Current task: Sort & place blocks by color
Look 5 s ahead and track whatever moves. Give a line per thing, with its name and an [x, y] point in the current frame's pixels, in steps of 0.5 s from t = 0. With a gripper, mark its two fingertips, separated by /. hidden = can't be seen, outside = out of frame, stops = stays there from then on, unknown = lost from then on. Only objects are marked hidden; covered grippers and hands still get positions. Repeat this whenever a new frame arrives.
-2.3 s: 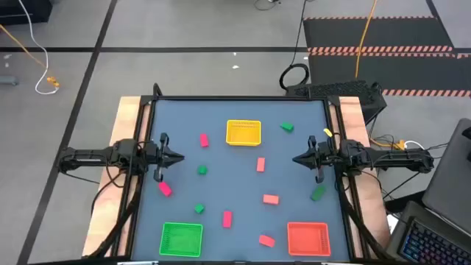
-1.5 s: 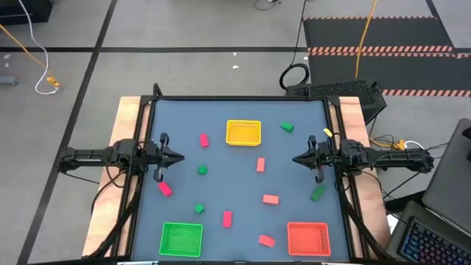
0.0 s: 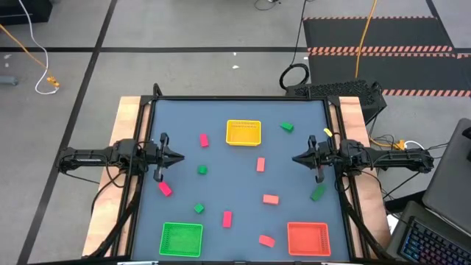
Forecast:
green rectangular block: [287, 127] [287, 127] [287, 127] [287, 127] [287, 127] [287, 127] [287, 127] [286, 127] [286, 127] [290, 145] [297, 190]
robot's left gripper: [184, 158]/[184, 159] [184, 158]/[184, 159] [185, 157]/[185, 158] [183, 153]/[183, 155] [181, 151]/[181, 153] [181, 150]/[181, 152] [182, 152]/[182, 153] [183, 153]/[183, 155] [184, 153]/[184, 154] [185, 149]/[185, 150] [184, 143]/[184, 144]
robot's right gripper: [292, 160]/[292, 160] [292, 158]/[292, 158] [292, 149]/[293, 143] [287, 135]/[294, 124] [282, 125]/[290, 116] [285, 131]/[293, 123] [285, 133]/[291, 126] [286, 131]/[289, 127] [283, 128]/[286, 123] [286, 146]/[288, 140] [304, 197]/[304, 191]

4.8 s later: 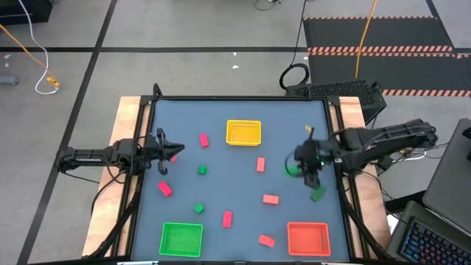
green rectangular block: [294, 171] [302, 218] [305, 233] [305, 236] [306, 234] [305, 241] stops
robot's left gripper: [185, 147]/[185, 148] [183, 141]/[184, 142] [185, 144]/[185, 145] [188, 148]/[189, 149] [189, 148]/[189, 149] [189, 148]/[189, 149] [185, 138]/[185, 139] [189, 138]/[191, 147] [201, 139]/[202, 151] [209, 145]/[209, 157] [209, 145]/[209, 157]
robot's right gripper: [296, 177]/[296, 171] [308, 223]/[308, 217] [312, 242]/[312, 235] [312, 242]/[312, 236] [313, 240]/[313, 233] [313, 243]/[314, 228] [301, 219]/[303, 206] [278, 206]/[279, 192] [273, 206]/[274, 192] stops

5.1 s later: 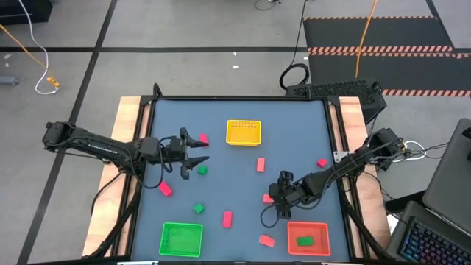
salmon rectangular block: [271, 199] [270, 198] [257, 200] [235, 206] [213, 218] [202, 222] [208, 206] [227, 178] [233, 175] stops
robot's left gripper: [209, 145]/[209, 157] [209, 145]/[209, 157] [209, 145]/[209, 157] [207, 136]/[210, 148] [207, 136]/[210, 147] [207, 139]/[209, 151] [201, 158]/[198, 172] [204, 158]/[204, 173] [226, 165]/[226, 180] [233, 167]/[233, 182] [233, 170]/[233, 178]
robot's right gripper: [273, 202]/[274, 190] [272, 200]/[272, 194] [261, 204]/[261, 197] [240, 206]/[239, 199] [215, 223]/[213, 216] [203, 231]/[200, 224] [212, 201]/[211, 194] [230, 179]/[231, 171] [235, 177]/[236, 170] [236, 179]/[237, 172] [235, 177]/[236, 166]

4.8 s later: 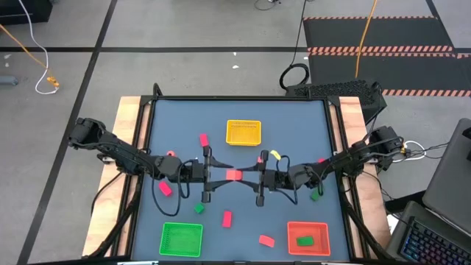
salmon rectangular block: [234, 175] [233, 174] [210, 199] [187, 224] [183, 235] [184, 242] stops
robot's left gripper: [233, 168]/[233, 180] [232, 170]/[232, 178] [205, 183]/[204, 190] [186, 223]/[185, 229] [182, 225]/[179, 236] [189, 213]/[187, 229] [210, 189]/[210, 201] [205, 162]/[207, 173] [198, 153]/[200, 167] [199, 157]/[200, 170] [200, 157]/[201, 171]
robot's right gripper: [236, 178]/[236, 171] [234, 178]/[236, 161] [236, 172]/[240, 156] [247, 160]/[254, 145] [259, 155]/[266, 140] stops

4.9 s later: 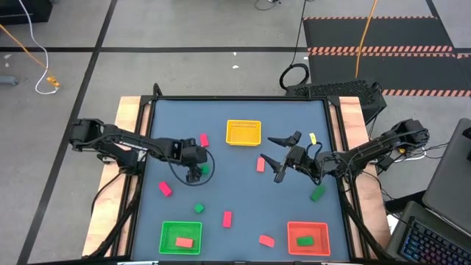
small green cube: [204, 169] [205, 172] [205, 174] [206, 174] [206, 174] [210, 168] [230, 138] hidden [235, 138] stops
robot's left gripper: [200, 157]/[201, 170] [202, 160]/[203, 173] [204, 160]/[205, 173] [209, 168]/[208, 182] [205, 170]/[205, 178] [207, 170]/[207, 175] [230, 134]/[231, 140] [236, 124]/[240, 130] [225, 118]/[234, 130] [202, 124]/[211, 130] [201, 137]/[211, 141]

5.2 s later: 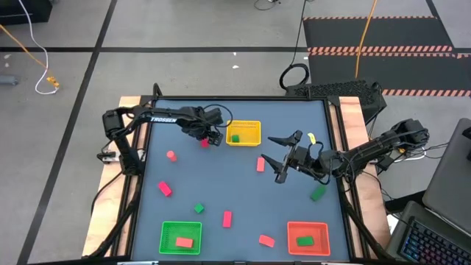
pink rectangular block: [205, 141] [199, 141] [198, 141] [198, 142] [220, 137] [237, 137] [247, 145] [258, 153] [267, 168] [275, 190] [284, 213]
robot's left gripper: [200, 137]/[210, 141] [197, 137]/[206, 141] [193, 137]/[201, 141] [199, 140]/[201, 141] [214, 140]/[215, 142] [239, 134]/[239, 137] [256, 151]/[256, 154] [261, 157]/[260, 160] [256, 149]/[255, 163] [248, 149]/[248, 162] [238, 165]/[238, 174]
robot's right gripper: [261, 153]/[268, 138] [261, 153]/[268, 137] [261, 153]/[268, 137] [261, 153]/[268, 137] [261, 152]/[268, 137] [260, 157]/[264, 142] [259, 159]/[263, 143] [259, 159]/[261, 148] [258, 159]/[259, 156] [273, 205]/[272, 202] [286, 223]/[285, 221]

